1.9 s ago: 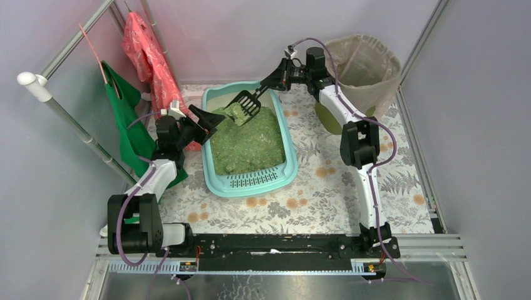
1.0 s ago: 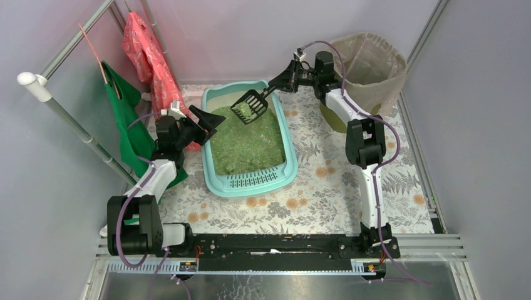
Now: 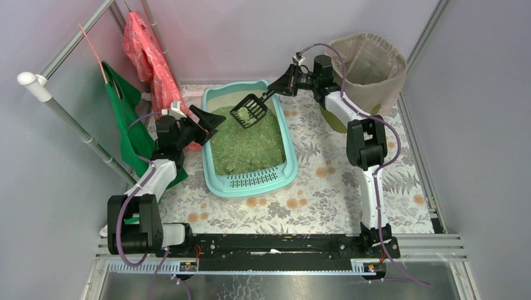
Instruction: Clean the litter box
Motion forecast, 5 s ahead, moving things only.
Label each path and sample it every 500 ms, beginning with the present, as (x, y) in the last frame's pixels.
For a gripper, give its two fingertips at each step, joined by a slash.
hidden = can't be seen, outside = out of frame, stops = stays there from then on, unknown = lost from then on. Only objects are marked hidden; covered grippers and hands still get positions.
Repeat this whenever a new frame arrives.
black slotted litter scoop: (253, 107) (251, 109) (249, 112) (248, 115) (240, 119) (233, 114) (243, 114) (245, 108) (253, 94) (262, 79) (263, 76)
green litter clump: (244, 114) (242, 116) (239, 119) (239, 123) (228, 127) (222, 124) (228, 123) (235, 116) (243, 102) (252, 85) (252, 82)
robot's right gripper: (266, 89)/(267, 90) (264, 90)/(264, 91) (263, 95)/(263, 96) (261, 97)/(262, 99) (249, 99)/(250, 101) (242, 91)/(243, 92) (253, 93)/(254, 94) (255, 90)/(256, 92) (265, 80)/(266, 81) (282, 57)/(282, 59) (277, 57)/(278, 59)

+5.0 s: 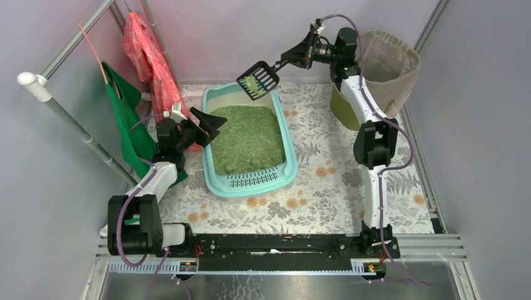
black slotted litter scoop: (262, 77) (270, 66) (312, 43) (341, 28) (352, 32) (356, 32) (362, 34) (371, 38) (377, 44) (366, 56) (355, 55)
green litter clump: (251, 83) (259, 71) (299, 47) (327, 31) (339, 32) (344, 32) (349, 34) (359, 40) (365, 47) hidden hidden
robot's right gripper: (280, 57)/(280, 59) (290, 44)/(290, 46) (338, 25)/(337, 27) (371, 14)/(370, 16) (379, 22)/(379, 25) (386, 19)/(386, 21) (391, 23)/(391, 25) (399, 27)/(399, 29) (403, 27)/(405, 29) (374, 42)/(377, 41) (357, 43)/(360, 43)

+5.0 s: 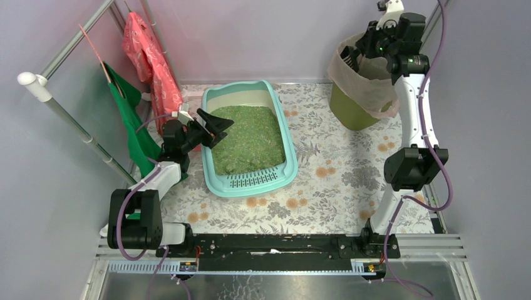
black slotted litter scoop: (354, 55) (317, 60) (333, 60) (307, 49) (263, 103) (243, 132) (239, 127) (236, 137) (232, 144) (231, 147) (236, 137)
green bin with plastic liner: (370, 78) (328, 76) (328, 76) (328, 76) (329, 76) (329, 76) (329, 76) (329, 76) (329, 76) (329, 76) (334, 73)
green litter clump: (230, 167) (230, 167) (230, 167) (230, 167) (230, 167) (230, 167) (230, 167) (230, 167) (230, 167) (229, 165) (231, 144)
robot's left gripper: (226, 132)/(231, 120) (226, 132)/(232, 120) (228, 133)/(235, 121) (236, 134)/(244, 125) (226, 125)/(236, 117) (212, 128)/(224, 116) (213, 130)/(225, 118) stops
robot's right gripper: (355, 43)/(358, 43) (324, 47)/(326, 47) (342, 46)/(344, 46) (327, 32)/(329, 31) (269, 85)/(271, 84) (244, 120)/(245, 119) (241, 108)/(243, 107) (238, 119)/(239, 118) (234, 131)/(235, 130) (235, 130)/(237, 131) (246, 113)/(247, 113)

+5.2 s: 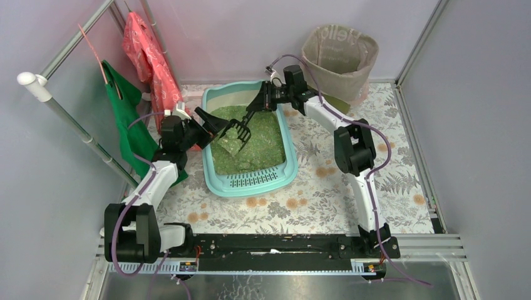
black slotted litter scoop: (237, 133) (243, 121) (243, 120) (244, 120) (248, 118) (250, 115) (251, 115) (251, 116) (251, 117) (251, 116) (251, 107)
green bin with plastic liner: (336, 72) (345, 69) (347, 69) (348, 68) (351, 68) (356, 67) stops
green litter clump: (232, 135) (236, 124) (236, 123) (236, 124) (239, 123) (242, 119) (241, 119) (242, 120) (242, 121) (242, 120) (241, 110)
robot's right gripper: (247, 110)/(248, 111) (252, 100)/(253, 101) (251, 99)/(252, 100) (253, 99)/(254, 100) (262, 98)/(263, 100) (262, 95)/(263, 96) (261, 95)/(262, 96) (258, 99)/(259, 100) (262, 97)/(263, 98) (264, 96)/(265, 97) (263, 93)/(263, 94)

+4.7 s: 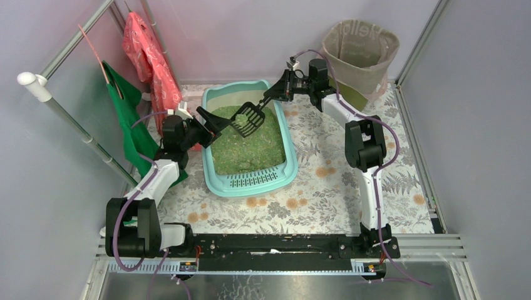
black slotted litter scoop: (251, 115) (250, 101) (267, 77) (309, 47) (347, 32) (355, 43) (351, 49) (348, 44) (354, 43) (338, 43) (300, 44)
green litter clump: (241, 119) (240, 105) (257, 79) (298, 47) (337, 30) (346, 44) (348, 56) hidden hidden hidden hidden
robot's right gripper: (264, 95)/(264, 97) (261, 83)/(262, 84) (283, 56)/(284, 57) (334, 30)/(333, 32) (375, 20)/(375, 22) (383, 34)/(383, 36) (364, 39)/(366, 39) (352, 37)/(355, 36) (380, 30)/(383, 31) (383, 19)/(385, 20) (322, 31)/(323, 31)

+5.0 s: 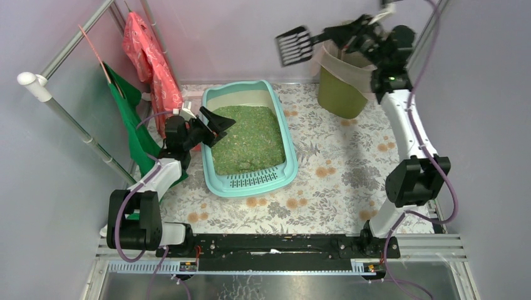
black slotted litter scoop: (300, 44) (261, 100) (253, 123) (249, 134) (242, 148) (239, 154) (240, 146) (242, 134) (252, 122) stops
robot's right gripper: (324, 30)/(326, 30) (267, 82)/(269, 81) (251, 110)/(253, 109) (249, 118)/(251, 117) (242, 133)/(243, 133) (238, 138)/(239, 138) (247, 128)/(248, 128) (248, 112)/(249, 113) (262, 100)/(263, 101) stops

